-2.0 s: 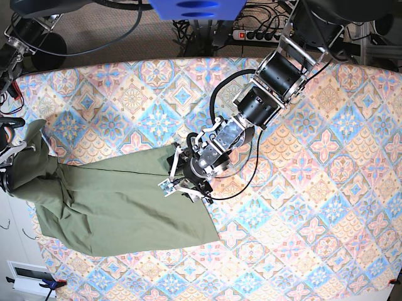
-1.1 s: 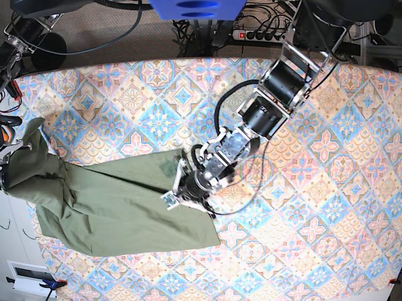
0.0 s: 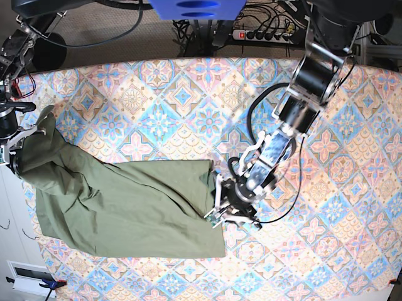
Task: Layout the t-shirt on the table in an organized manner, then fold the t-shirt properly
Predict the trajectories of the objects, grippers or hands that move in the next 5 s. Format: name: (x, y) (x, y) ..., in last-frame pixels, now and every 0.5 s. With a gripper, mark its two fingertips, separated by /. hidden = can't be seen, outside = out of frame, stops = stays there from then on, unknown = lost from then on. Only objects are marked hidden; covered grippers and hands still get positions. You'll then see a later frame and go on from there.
green t-shirt: (117, 203) (117, 203) (117, 203) (117, 202) (121, 197) (122, 194) (122, 194) (121, 194) (125, 197) (136, 201) (149, 180)
robot's left gripper: (228, 217)/(220, 207) (210, 229)/(192, 218) (208, 220)/(190, 211) (190, 197)/(185, 195) (206, 176)/(205, 175) (241, 152)/(240, 152) (211, 210)/(193, 202) (207, 201)/(192, 196) (215, 213)/(213, 212) (269, 237)/(267, 236) (280, 180)/(278, 178)
robot's right gripper: (20, 166)/(19, 166) (15, 165)/(14, 165) (13, 165)/(12, 165) (8, 166)/(7, 166) (7, 166)/(6, 166) (8, 166)/(7, 166) (11, 157)/(10, 157) (6, 156)/(5, 156) (6, 156)/(5, 156) (16, 152)/(15, 152) (21, 129)/(20, 129)

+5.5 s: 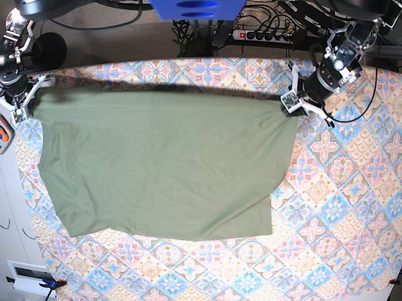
green t-shirt: (162, 161) (165, 152) (165, 151) (165, 150) (170, 150) (180, 150) (191, 151) (197, 152) stops
robot's left gripper: (291, 118)/(290, 116) (282, 94)/(281, 92) (301, 138)/(286, 123) (280, 207)/(263, 197) (252, 207)/(247, 205) (282, 204)/(277, 203) (326, 197)/(321, 196) (314, 212)/(309, 211) (328, 178)/(323, 177) (339, 119)/(333, 118) (318, 60)/(311, 60)
robot's right gripper: (26, 103)/(25, 103) (29, 84)/(23, 86) (29, 111)/(18, 115) (46, 125)/(41, 127) (45, 129)/(40, 131) (46, 129)/(41, 131) (48, 121)/(43, 123) (56, 113)/(51, 116) (62, 104)/(54, 108) (71, 101)/(63, 105) (71, 89)/(63, 93)

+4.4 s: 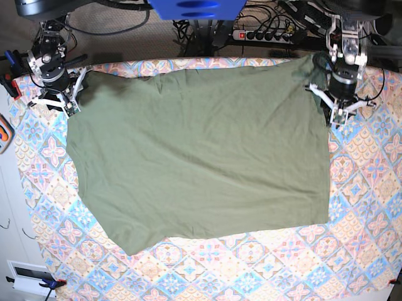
robot's left gripper: (337, 126)/(331, 124) (317, 66)/(311, 65) (322, 45)/(308, 50) (319, 44)/(308, 52) (312, 52)/(305, 60) (319, 65)/(319, 65) (328, 66)/(327, 66) (325, 69)/(324, 70) stops
robot's right gripper: (71, 100)/(63, 104) (71, 86)/(63, 90) (72, 87)/(64, 91) (72, 88)/(64, 92) (71, 87)/(63, 92) (71, 87)/(63, 92) (62, 80)/(50, 81) (66, 76)/(55, 74) (87, 72)/(76, 72) (94, 67)/(83, 66) (101, 67)/(97, 67)

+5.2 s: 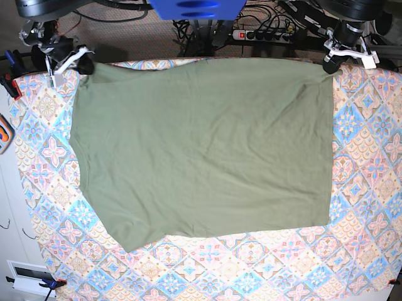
green t-shirt: (200, 147) (198, 141) (198, 139) (198, 139) (198, 139) (198, 139) (198, 139) (198, 139) (197, 137) (196, 140) (194, 150)
robot's left gripper: (326, 71)/(326, 71) (336, 78)/(335, 78) (332, 80)/(331, 80) (333, 82)/(332, 82) (333, 82)/(332, 82) (333, 82)/(332, 82) (333, 82)/(332, 82) (333, 83)/(332, 83) (333, 84)/(332, 84) (331, 87)/(331, 87) (345, 100)/(345, 100)
robot's right gripper: (92, 65)/(92, 65) (67, 56)/(67, 56) (72, 58)/(71, 58) (94, 48)/(83, 48) (99, 42)/(86, 42) (112, 43)/(96, 44) (111, 47)/(96, 47) (103, 55)/(101, 56) (91, 51)/(88, 51) (86, 62)/(83, 62) (77, 68)/(75, 69)

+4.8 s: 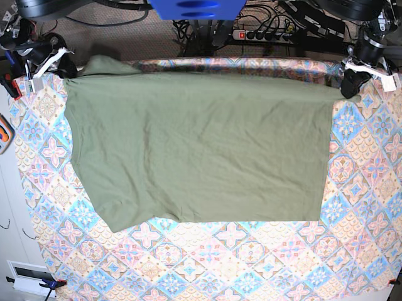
green t-shirt: (195, 145) (193, 158) (193, 159) (194, 159) (195, 159) (195, 159) (195, 159) (195, 159) (195, 159) (195, 159) (198, 155)
robot's left gripper: (343, 94)/(343, 94) (346, 111)/(345, 111) (335, 130)/(334, 130) (332, 141)/(332, 141) (326, 138)/(322, 141) (334, 120)/(327, 124) (331, 101)/(326, 107) (323, 112)/(319, 119) (309, 117)/(308, 118) (311, 116)/(311, 117) (313, 107)/(313, 107)
robot's right gripper: (77, 68)/(74, 68) (74, 103)/(72, 104) (75, 124)/(73, 124) (86, 120)/(84, 120) (83, 122)/(73, 120) (83, 104)/(73, 103) (80, 96)/(70, 96) (80, 98)/(70, 97) (84, 93)/(74, 91) (87, 105)/(77, 102) (82, 102)/(81, 102)

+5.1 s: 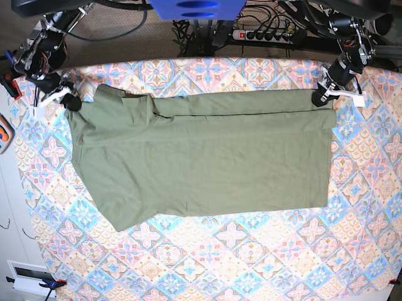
green t-shirt: (199, 154) (201, 137) (199, 134) (198, 130) (197, 128) stops
robot's left gripper: (314, 104)/(314, 104) (328, 97)/(327, 97) (328, 90)/(328, 90) (331, 86)/(326, 90) (346, 93)/(341, 97) (362, 127)/(357, 132) (336, 176)/(328, 178) (327, 177)/(314, 183) (328, 182)/(311, 192) (299, 183)/(297, 184) (305, 177)/(304, 178)
robot's right gripper: (82, 100)/(81, 99) (83, 80)/(81, 79) (81, 76)/(79, 76) (71, 74)/(63, 71) (58, 74)/(50, 70) (52, 83)/(44, 80) (72, 121)/(62, 122) (72, 139)/(60, 141) (72, 138)/(60, 140) (71, 142)/(60, 143) (88, 165)/(77, 168)

